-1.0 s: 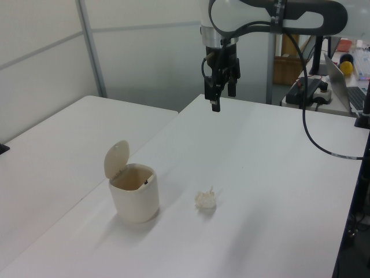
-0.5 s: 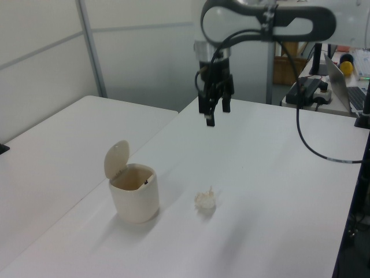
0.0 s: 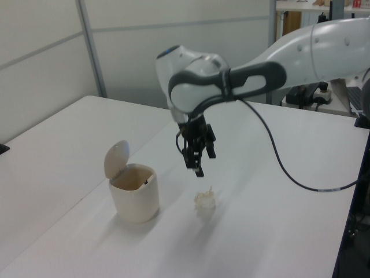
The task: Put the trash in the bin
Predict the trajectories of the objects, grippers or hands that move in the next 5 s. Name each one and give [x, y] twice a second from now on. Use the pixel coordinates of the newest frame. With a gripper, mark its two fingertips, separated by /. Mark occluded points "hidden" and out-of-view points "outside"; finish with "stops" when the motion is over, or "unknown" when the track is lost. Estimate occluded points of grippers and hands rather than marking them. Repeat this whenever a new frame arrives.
crumpled white paper: [205, 200] [205, 200] [205, 200] [195, 186] [175, 160] [133, 147] hidden hidden hidden hidden hidden
gripper: [212, 156]/[201, 173] [208, 188]/[199, 206] [209, 201]/[206, 210] [202, 192]/[202, 192] [182, 165]/[181, 165] [137, 151]/[136, 152] [132, 163]/[125, 173] [176, 133]/[163, 149] [205, 115]/[190, 130] [214, 106]/[198, 121] [228, 100]/[212, 114]

